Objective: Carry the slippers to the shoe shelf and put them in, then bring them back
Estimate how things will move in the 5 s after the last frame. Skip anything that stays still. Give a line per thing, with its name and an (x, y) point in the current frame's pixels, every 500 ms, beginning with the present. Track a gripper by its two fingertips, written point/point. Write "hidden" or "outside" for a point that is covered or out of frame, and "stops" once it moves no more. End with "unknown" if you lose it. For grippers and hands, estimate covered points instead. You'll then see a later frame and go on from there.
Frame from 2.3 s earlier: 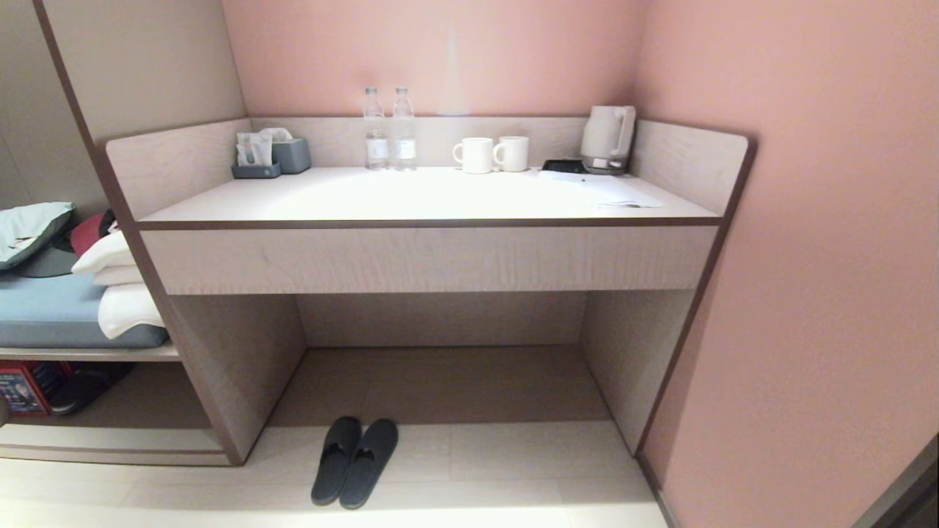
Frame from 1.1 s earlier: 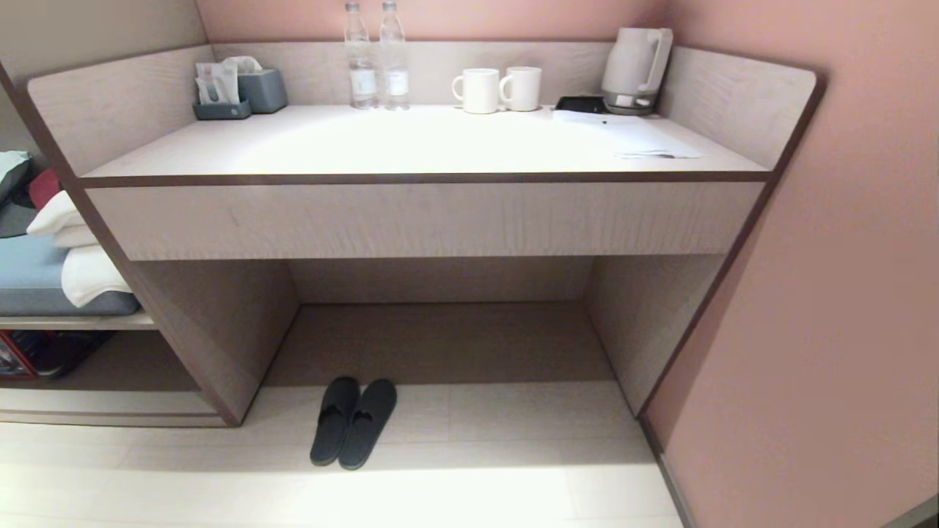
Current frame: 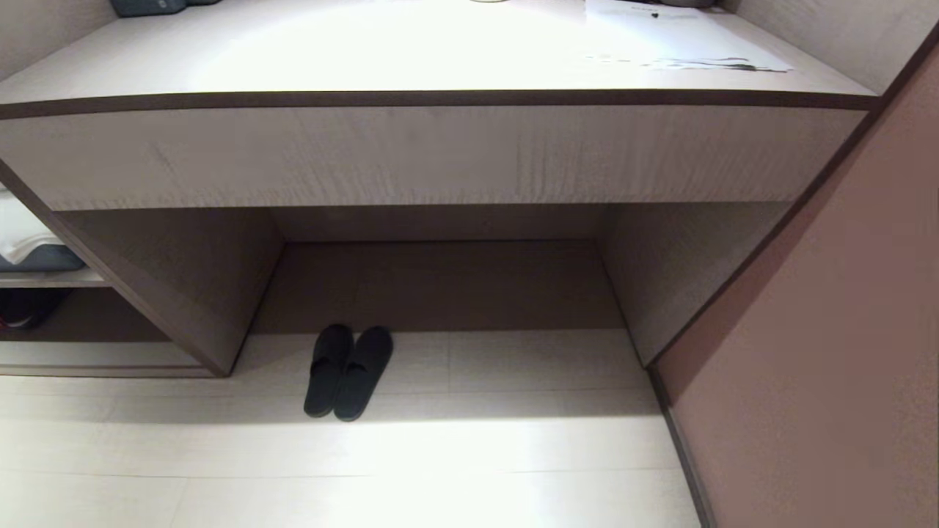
dark grey slipper: (327, 370) (323, 347) (317, 324) (308, 301) (299, 277) (285, 252) (269, 226) (247, 197) (225, 172) (209, 156) (193, 139)
dark grey slipper: (362, 373) (359, 350) (355, 327) (349, 304) (343, 280) (334, 256) (324, 230) (309, 202) (293, 178) (282, 162) (270, 145)

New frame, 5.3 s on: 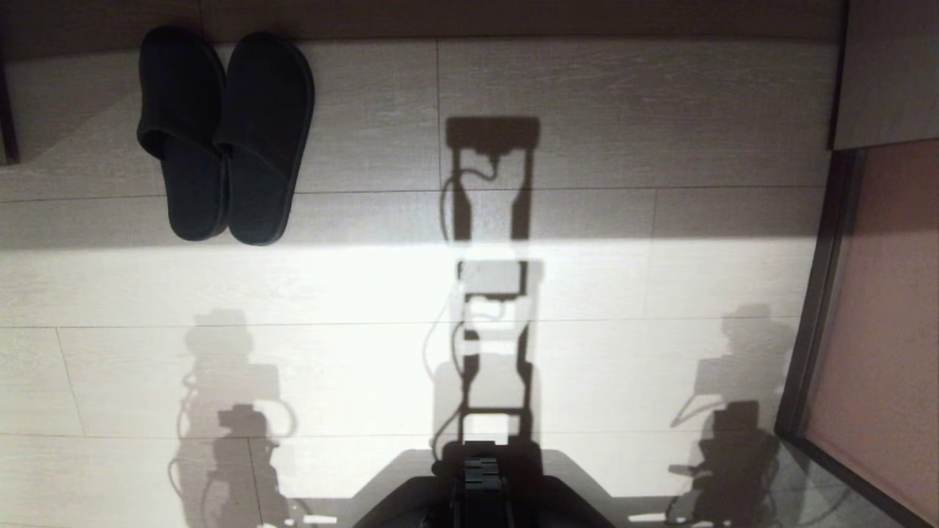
robot's left gripper: outside outside outside outside (4, 346)/(9, 345) (42, 347)/(46, 346) (124, 287)/(128, 286) (137, 260)/(140, 260) (114, 249)/(164, 242) (136, 244)/(202, 236) (161, 218)/(229, 211)

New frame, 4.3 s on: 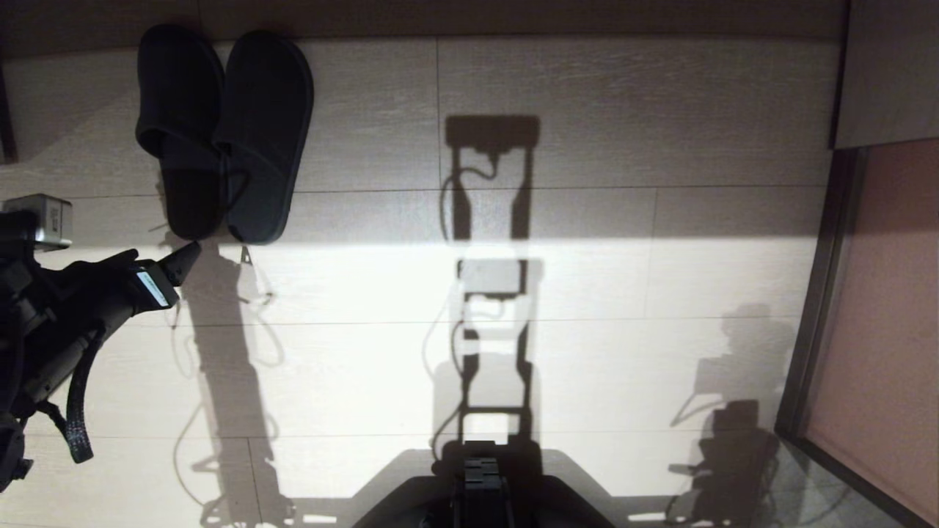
dark grey slipper: (185, 131) (185, 131) (185, 131) (185, 131) (185, 131) (185, 131) (185, 130) (185, 128) (184, 124) (181, 117) (180, 109)
dark grey slipper: (264, 136) (264, 136) (264, 136) (264, 136) (264, 136) (265, 136) (265, 133) (263, 125) (262, 120) (261, 116) (255, 107)
robot's left gripper: (126, 248)/(189, 240) (150, 227)/(218, 219) (165, 199)/(235, 193) (160, 155)/(233, 149) (174, 147)/(246, 142) (167, 127)/(241, 121) (173, 119)/(245, 114) (166, 101)/(239, 93) (173, 99)/(245, 92) (174, 92)/(246, 84) (182, 85)/(224, 80)

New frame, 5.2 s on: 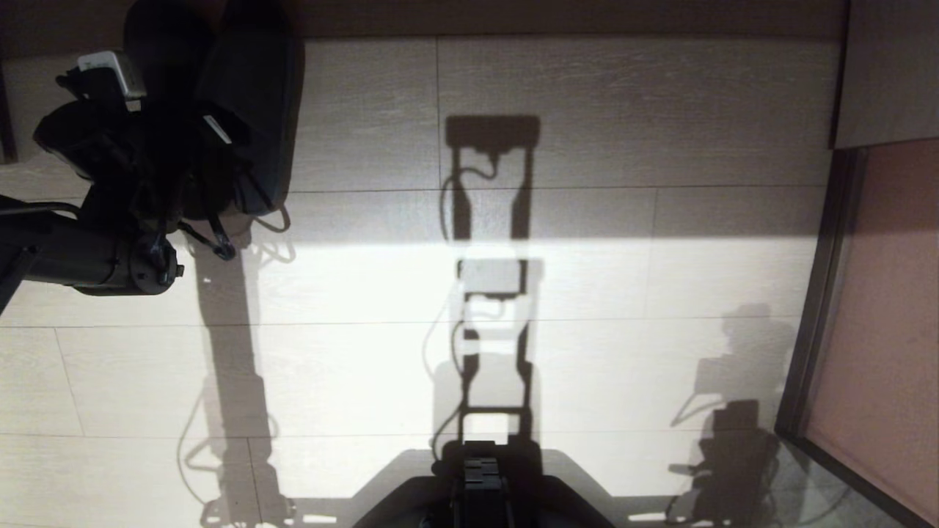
dark grey slipper: (180, 106) (158, 97) (125, 106) (81, 160) (30, 235) (0, 324) (0, 415) (0, 489) (0, 527) stops
dark grey slipper: (252, 103) (228, 100) (198, 111) (171, 161) (123, 240) (83, 342) (77, 443) (82, 515) (110, 527) stops
robot's left gripper: (185, 80)/(209, 77) (184, 71)/(187, 70) (154, 76)/(158, 76) (126, 125)/(130, 124) (55, 176)/(60, 176) outside/(1, 292) outside (5, 506)/(11, 506) outside outside outside

